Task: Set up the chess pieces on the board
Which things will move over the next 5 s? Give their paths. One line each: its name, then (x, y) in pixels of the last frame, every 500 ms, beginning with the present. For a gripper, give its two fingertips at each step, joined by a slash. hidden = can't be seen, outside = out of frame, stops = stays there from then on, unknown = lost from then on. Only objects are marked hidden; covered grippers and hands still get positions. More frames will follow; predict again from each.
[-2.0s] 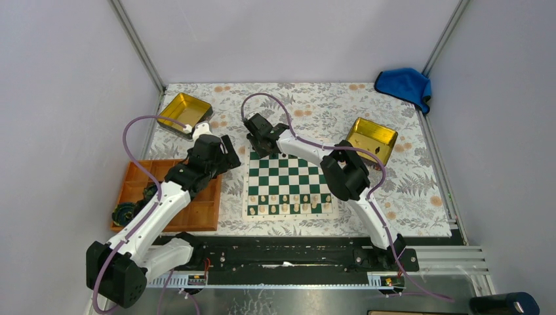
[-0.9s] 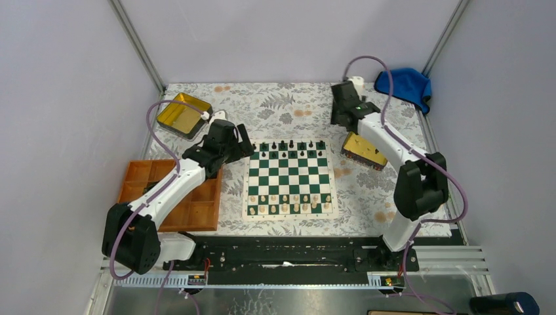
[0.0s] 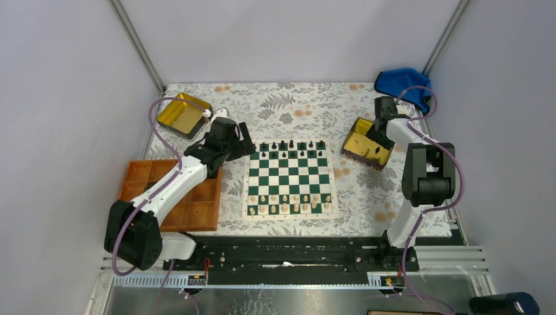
black chess pawn: (377, 151) (377, 151) (377, 151) (377, 151) (377, 151) (377, 151) (374, 145) (350, 133) (311, 133) hidden hidden
robot's left gripper: (231, 153)/(253, 146) (231, 154)/(253, 147) (230, 154)/(252, 147) (230, 154)/(252, 147) (230, 154)/(252, 147) (229, 153)/(251, 147) (228, 153)/(251, 146) (225, 153)/(247, 146) (220, 158)/(243, 151) (219, 161)/(241, 153) (219, 163)/(242, 156)
robot's right gripper: (374, 139)/(385, 146) (373, 142)/(381, 147) (376, 143)/(383, 147) (378, 145)/(381, 147) (379, 146)/(379, 147) (379, 146)/(379, 146) (376, 143)/(376, 143) (354, 127)/(355, 128) (313, 128)/(313, 129) (281, 143)/(282, 143) (271, 155)/(271, 155)

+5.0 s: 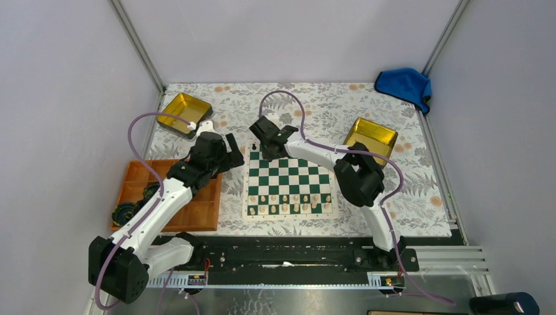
robot's left gripper: (219, 163)/(242, 156) (219, 164)/(242, 156) (219, 164)/(242, 156) (219, 164)/(242, 157) (220, 162)/(243, 156) (241, 164)/(265, 164) (251, 167)/(273, 169) (258, 166)/(275, 167) (263, 165)/(273, 166) stops
robot's right gripper: (270, 156)/(271, 156) (267, 162)/(268, 162) (266, 163)/(269, 162) (266, 162)/(271, 161) (269, 142)/(281, 140) (321, 126)/(333, 126) (331, 124)/(343, 125) stops

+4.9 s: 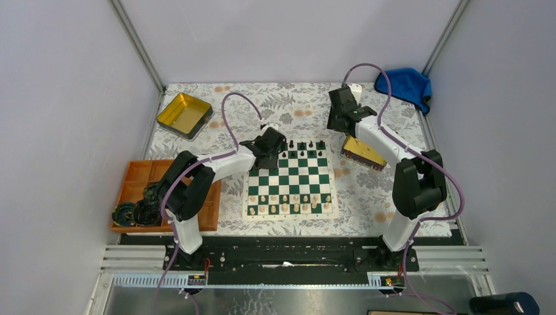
robot's left gripper: (265, 163)/(272, 164) (266, 163)/(271, 164) (266, 163)/(270, 164) (267, 163)/(268, 163) (265, 163)/(266, 163) (258, 157)/(259, 157) (247, 154)/(247, 154) (249, 154)/(249, 154) stops

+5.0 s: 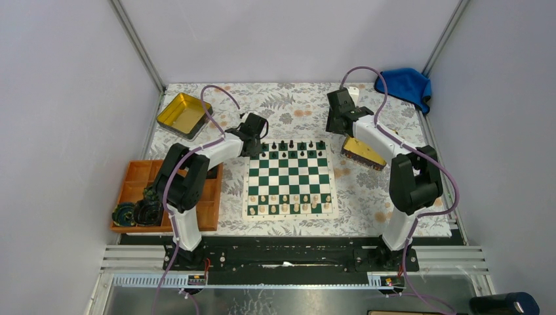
gold square tin: (369, 144) (369, 144) (369, 144) (369, 143) (370, 142) (371, 140) (372, 138) (375, 132) (378, 121) (369, 124) (365, 128)
robot's left gripper: (252, 152)/(252, 152) (252, 152)/(253, 152) (250, 153)/(254, 152) (244, 150)/(255, 149) (238, 137)/(252, 134) (236, 141)/(250, 138) (232, 144)/(247, 141) (230, 145)/(244, 141) (228, 148)/(242, 145) stops
robot's right gripper: (333, 128)/(345, 130) (333, 127)/(344, 129) (333, 126)/(344, 128) (333, 126)/(345, 128) (345, 127)/(356, 129) (342, 135)/(352, 137) (351, 132)/(351, 132) (355, 127)/(355, 127) (353, 114)/(353, 114) (346, 120)/(346, 120) (343, 126)/(343, 126)

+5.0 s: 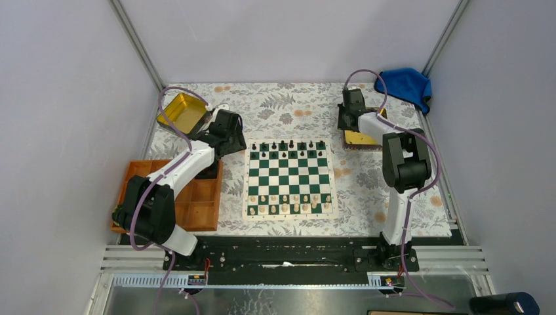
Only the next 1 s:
robot's left gripper: (227, 148)/(241, 144) (225, 148)/(240, 144) (216, 137)/(237, 130)
robot's right gripper: (343, 126)/(343, 126) (340, 125)/(347, 125) (341, 109)/(354, 110)

